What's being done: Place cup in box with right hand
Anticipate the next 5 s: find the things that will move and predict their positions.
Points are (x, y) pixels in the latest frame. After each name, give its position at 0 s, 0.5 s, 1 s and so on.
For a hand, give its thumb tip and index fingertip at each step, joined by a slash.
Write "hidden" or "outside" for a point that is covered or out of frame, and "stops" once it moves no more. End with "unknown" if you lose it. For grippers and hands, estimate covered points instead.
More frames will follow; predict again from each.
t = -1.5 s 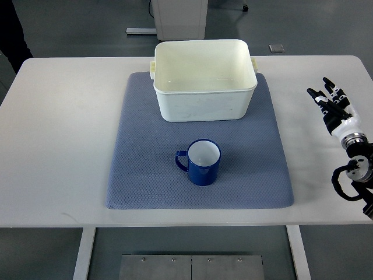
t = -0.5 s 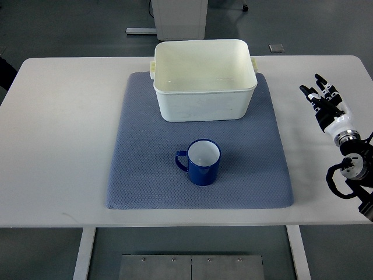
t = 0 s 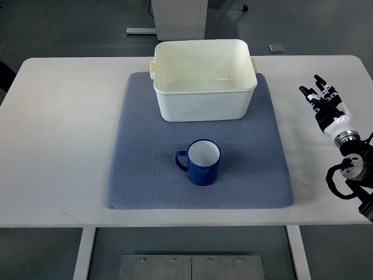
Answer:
right robot hand: (300, 87)/(315, 76) (301, 86)/(316, 73) (302, 84)/(318, 70) (299, 88)/(314, 71) (299, 106)/(310, 78) (296, 144)/(303, 102) (284, 170)/(287, 122) (262, 181)/(263, 132) (241, 184)/(242, 135) (223, 185)/(224, 135) (208, 183)/(210, 133)

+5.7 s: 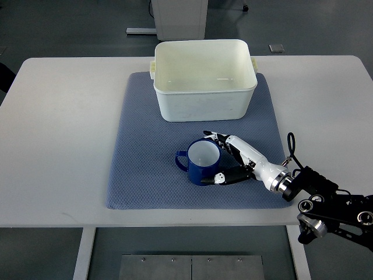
blue enamel mug: (202, 162) (202, 162) (201, 161) (199, 157) (197, 155) (199, 144) (193, 102) (183, 59) (162, 51) (177, 40) (204, 24)
right robot hand: (201, 181)/(203, 132) (196, 182)/(198, 135) (192, 178)/(196, 136) (189, 172)/(199, 136) (187, 171)/(197, 133) (189, 161)/(198, 121) (181, 120)/(193, 77) (171, 74)/(186, 33) (150, 63)/(165, 27) (164, 50)/(179, 17) (190, 34)/(207, 3)

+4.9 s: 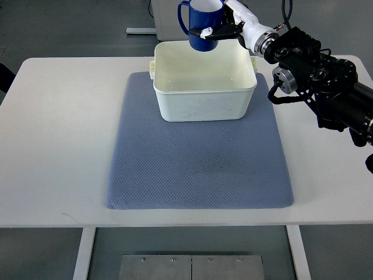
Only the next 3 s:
blue enamel mug: (203, 22) (205, 37) (207, 48) (206, 64) (204, 81) (202, 94) (201, 94)
right robot hand: (189, 32)/(206, 0) (192, 46)/(207, 15) (194, 56)/(210, 27) (195, 58)/(207, 27) (196, 59)/(205, 27) (202, 58)/(210, 27) (232, 47)/(245, 23)

